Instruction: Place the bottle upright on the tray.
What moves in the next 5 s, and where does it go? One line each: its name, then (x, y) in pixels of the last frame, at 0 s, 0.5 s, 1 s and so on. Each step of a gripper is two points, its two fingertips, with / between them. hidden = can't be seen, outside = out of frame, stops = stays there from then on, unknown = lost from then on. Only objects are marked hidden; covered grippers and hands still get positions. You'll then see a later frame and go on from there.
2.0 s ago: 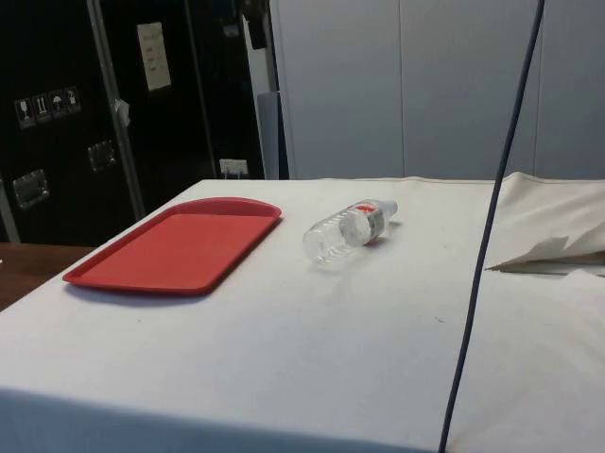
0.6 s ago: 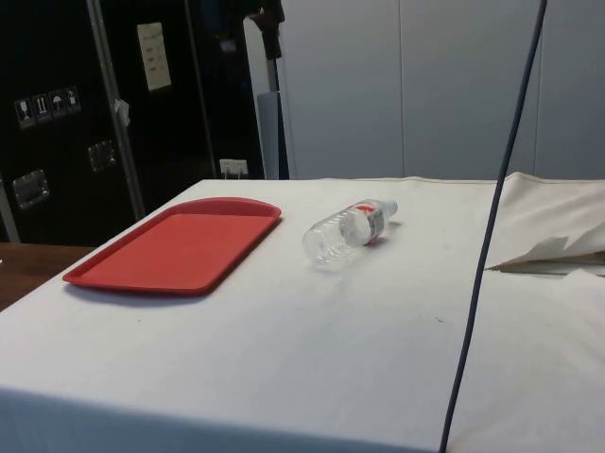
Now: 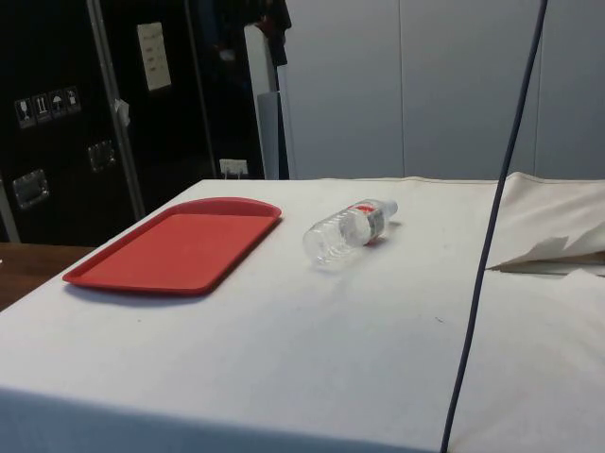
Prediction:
black two-finger gripper: (233, 77)/(280, 64) (226, 73)/(277, 59) (220, 69)/(274, 55) (216, 72)/(274, 58) (214, 78)/(276, 63) (214, 85)/(278, 69) (214, 90)/(280, 74) (213, 92)/(281, 77) (207, 88)/(277, 73) (204, 87)/(274, 72) (201, 85)/(272, 71)

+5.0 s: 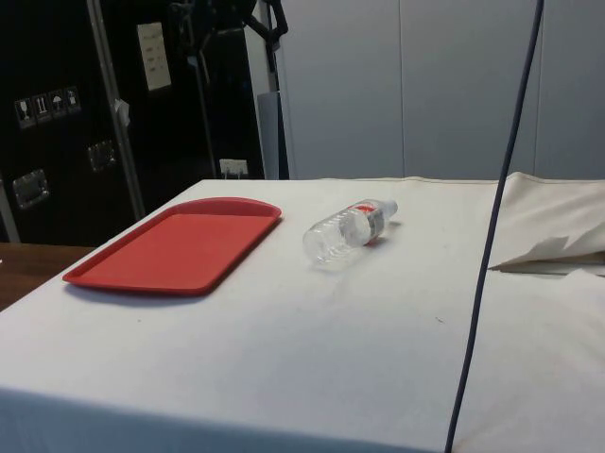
black two-finger gripper: (201, 85)/(272, 71) (204, 88)/(273, 74) (206, 91)/(274, 78) (208, 93)/(274, 81) (211, 97)/(274, 84) (215, 101)/(274, 89) (218, 105)/(275, 93) (222, 108)/(275, 96) (229, 108)/(280, 97) (244, 108)/(291, 99) (260, 113)/(303, 104)

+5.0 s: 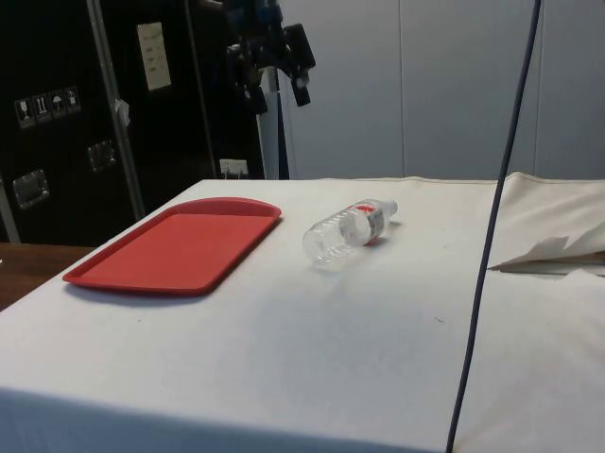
black two-finger gripper: (260, 113)/(303, 104) (279, 120)/(320, 112) (291, 129)/(329, 122) (300, 135)/(336, 128) (308, 142)/(343, 134) (317, 146)/(352, 138) (326, 154)/(362, 145) (330, 160)/(367, 152) (336, 170)/(374, 163) (342, 179)/(380, 176) (347, 186)/(386, 185)

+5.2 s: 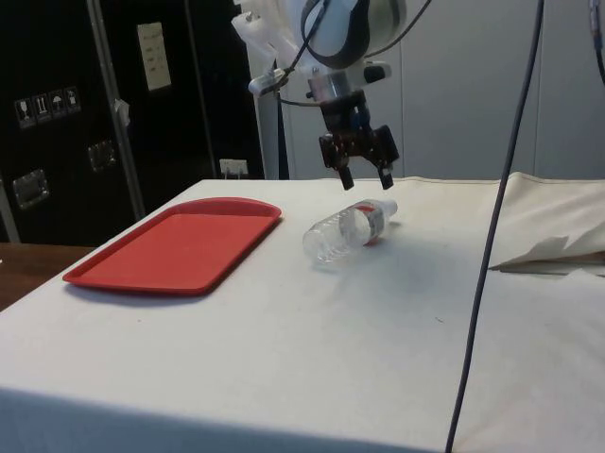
black two-finger gripper: (349, 188)/(388, 187) (347, 190)/(386, 189) (344, 192)/(385, 191) (342, 193)/(384, 193) (340, 194)/(383, 194) (340, 195)/(382, 195) (337, 197)/(380, 198) (331, 194)/(374, 198) (333, 199)/(377, 202) (334, 209)/(376, 212) (336, 219)/(380, 223)

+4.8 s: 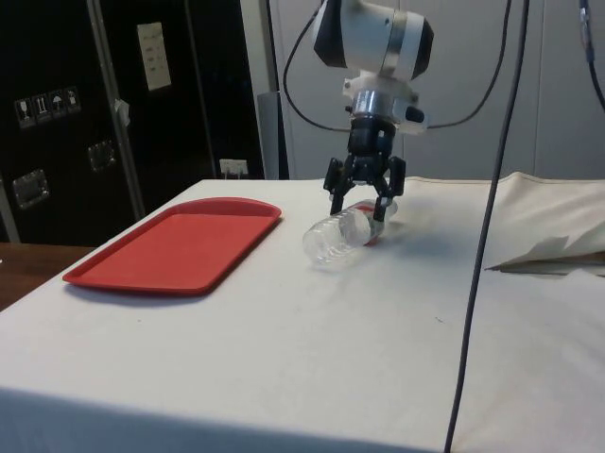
clear plastic bottle with red label: (351, 229) (352, 230) (352, 230) (351, 230) (352, 229) (352, 223) (350, 215) (346, 210) (342, 206) (338, 202) (331, 180)
black two-finger gripper: (335, 216)/(378, 220) (339, 224)/(385, 229) (340, 229)/(387, 235) (341, 229)/(388, 236) (346, 230)/(381, 236) (350, 227)/(372, 231) (347, 219)/(369, 223) (344, 214)/(365, 217) (340, 209)/(361, 212) (336, 204)/(357, 206) (330, 182)/(350, 185)

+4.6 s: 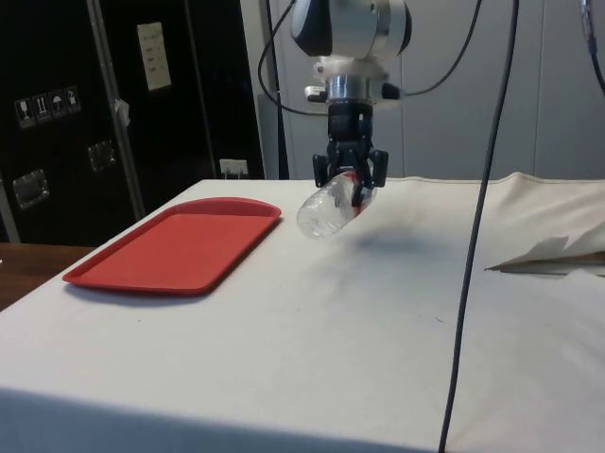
clear plastic bottle with red label: (337, 201) (330, 177) (324, 157) (320, 142) (320, 140) (320, 144) (317, 145) (314, 145) (313, 145) (313, 146) (316, 150)
black two-finger gripper: (336, 203)/(356, 206) (329, 179)/(349, 182) (323, 159)/(343, 161) (318, 145)/(338, 146) (317, 142)/(338, 142) (317, 144)/(339, 143) (313, 144)/(336, 144) (309, 144)/(333, 144) (307, 144)/(331, 144) stops

